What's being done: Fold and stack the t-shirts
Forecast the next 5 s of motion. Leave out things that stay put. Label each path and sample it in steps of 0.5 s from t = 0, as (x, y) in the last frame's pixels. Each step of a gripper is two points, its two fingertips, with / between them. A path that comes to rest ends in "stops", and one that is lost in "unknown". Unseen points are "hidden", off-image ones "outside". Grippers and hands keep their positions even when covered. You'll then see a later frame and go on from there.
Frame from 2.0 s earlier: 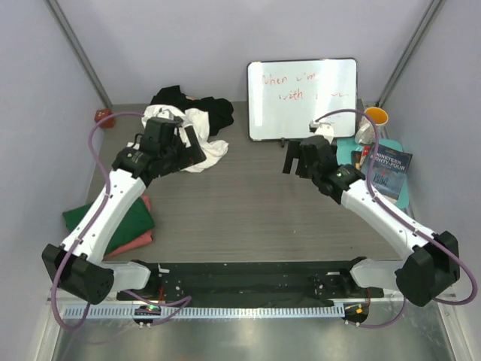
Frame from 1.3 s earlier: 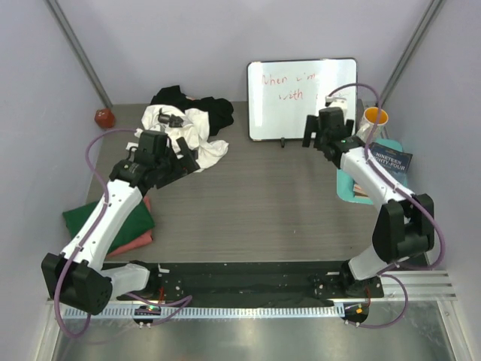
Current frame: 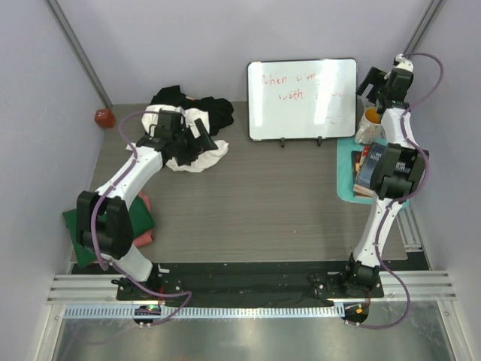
robot's left gripper: (196, 158)/(216, 147) (197, 162)/(217, 151) (197, 163)/(217, 152) (197, 164)/(217, 153) (197, 166)/(217, 155) (197, 167)/(217, 156) (198, 165)/(217, 154) (225, 163)/(245, 155) (249, 167)/(270, 162) (260, 170)/(281, 166) (262, 169)/(282, 164)
robot's right gripper: (358, 87)/(378, 96) (344, 90)/(362, 98) (339, 88)/(356, 95) (336, 89)/(352, 95) (337, 86)/(354, 93) (342, 65)/(361, 71) (357, 94)/(381, 104) (384, 131)/(404, 151) (390, 165)/(407, 186) (394, 178)/(408, 201) (385, 175)/(397, 196)

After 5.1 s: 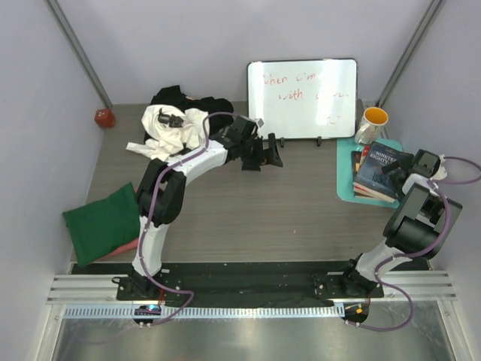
blue Nineteen Eighty-Four book: (383, 171) (380, 168) (374, 166) (357, 169) (329, 181) (295, 191) (273, 193) (267, 190) (266, 188) (267, 184) (255, 173)
red Treehouse book: (375, 171) (374, 171) (369, 171) (364, 169) stops
robot's left gripper: (262, 169)/(282, 165) (269, 161)/(289, 157) (287, 166)/(306, 162) (285, 174)/(304, 170) (276, 173)/(296, 169) (247, 175)/(268, 169) (234, 194)/(255, 188) (240, 199)/(259, 193) (252, 199)/(271, 194) (263, 199)/(266, 198) (255, 194)/(258, 194)
robot's right gripper: (385, 174)/(396, 195) (379, 168)/(390, 189) (374, 171)/(383, 186) (372, 179)/(373, 181) (342, 189)/(344, 191) (305, 201)/(307, 202) (283, 194)/(285, 196) (278, 193)/(280, 194) (277, 193)/(279, 194) (276, 192)/(278, 193) (277, 194)/(283, 196)

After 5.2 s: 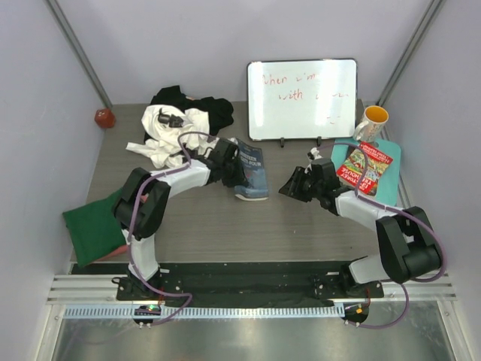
blue Nineteen Eighty-Four book: (250, 169) (235, 149) (237, 139) (233, 131) (225, 129) (209, 127) (202, 127) (220, 131) (224, 134) stops
crumpled white t-shirt: (178, 139) (178, 139) (178, 139) (178, 139) (177, 139) (163, 140) (150, 141) stops
crumpled black t-shirt: (192, 111) (192, 111) (192, 111) (192, 111) (192, 111) (177, 110) (163, 111) stops
robot's left gripper: (243, 184)/(247, 183) (231, 160)/(234, 159) (234, 153)/(237, 152) (221, 138)/(224, 138) (216, 140)/(219, 139) (194, 138)/(196, 136) (194, 136)/(197, 134) (220, 142)/(223, 142) (208, 146)/(223, 143) (195, 131)/(216, 127) (185, 147)/(207, 140)
robot's right gripper: (280, 191)/(286, 193) (283, 194)/(290, 196) (284, 192)/(291, 195) (285, 198)/(292, 200) (284, 198)/(291, 200) (283, 198)/(289, 200) (282, 197)/(289, 200) (282, 198)/(288, 201) (282, 199)/(288, 201) (283, 196)/(290, 199) (339, 164)/(348, 172)

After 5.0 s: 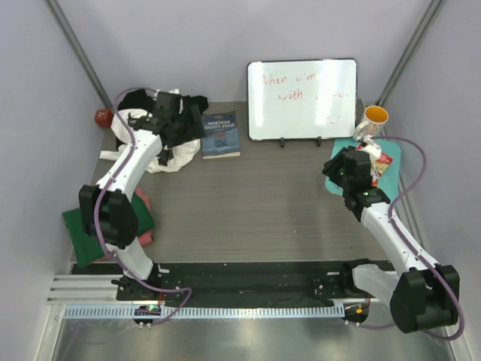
red Treehouse book: (365, 168) (363, 168) (363, 168) (363, 167) (361, 161) (361, 161) (362, 155) (361, 152) (354, 162) (348, 172) (345, 175)
dark brown book: (362, 172) (362, 172) (362, 172) (362, 172) (362, 172) (362, 172) (362, 163) (360, 159) (355, 170) (350, 182) (348, 186)
teal mat: (365, 171) (365, 171) (365, 171) (365, 171) (365, 171) (365, 171) (365, 166) (365, 162) stops
robot's left gripper: (184, 142)/(206, 135) (195, 164)/(217, 158) (197, 166)/(218, 161) (199, 171)/(220, 165) (202, 171)/(223, 166) (202, 171)/(223, 166) (202, 170)/(223, 165) (203, 169)/(224, 164) (206, 166)/(226, 160) (206, 166)/(226, 161) (211, 161)/(231, 156)
robot's right gripper: (327, 165)/(337, 171) (363, 175)/(374, 188) (366, 175)/(376, 191) (367, 171)/(375, 185) (374, 175)/(374, 175) (367, 180)/(376, 196) (369, 170)/(377, 186) (367, 179)/(367, 179) (364, 193)/(364, 193) (360, 190)/(366, 203) (355, 186)/(359, 198)

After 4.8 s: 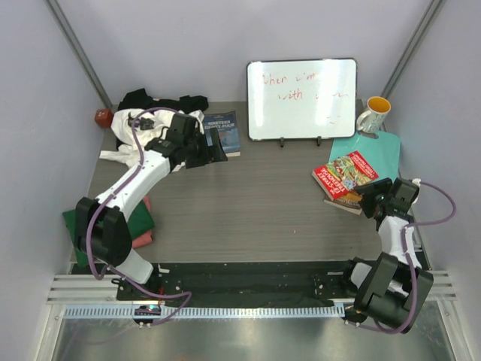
red Treehouse book: (345, 175) (345, 175) (344, 175) (343, 172) (344, 171) (348, 170) (342, 172) (317, 178) (252, 155) (232, 126) (221, 128)
robot's left gripper: (206, 163)/(227, 158) (239, 175)/(258, 170) (279, 180)/(296, 175) (312, 196)/(326, 188) (318, 192)/(332, 184) (324, 185)/(337, 178) (324, 186)/(325, 185) (299, 195)/(300, 195) (243, 169)/(244, 168) (224, 140)/(225, 140) (216, 143)/(217, 142)
robot's right gripper: (355, 188)/(360, 201) (354, 180)/(357, 193) (351, 177)/(354, 189) (346, 175)/(350, 187) (345, 180)/(348, 190) (342, 183)/(345, 193) (341, 184)/(344, 194) (341, 188)/(344, 198) (339, 188)/(341, 198) stops

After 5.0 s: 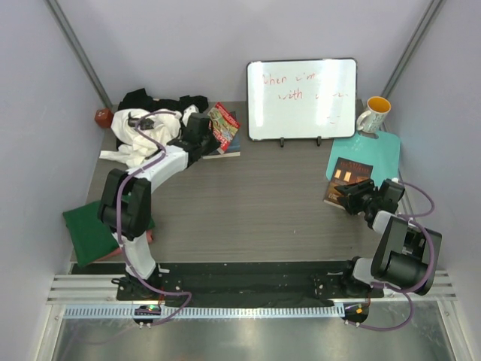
robot's left gripper: (216, 143)/(217, 142) (213, 143)/(215, 141) (221, 136)/(222, 134) (229, 146)/(230, 145) (211, 155)/(222, 145) (198, 157)/(215, 146) (274, 178)/(291, 177) (309, 184)/(323, 181) (324, 195)/(336, 191) (325, 196)/(337, 193) (328, 196)/(340, 191)
robot's right gripper: (336, 187)/(338, 197) (334, 189)/(337, 199) (334, 190)/(337, 199) (333, 190)/(336, 199) (332, 190)/(335, 199) (347, 190)/(352, 204) (358, 174)/(363, 188) (350, 189)/(356, 203) (367, 200)/(372, 215) (364, 194)/(369, 209) (361, 188)/(366, 200)

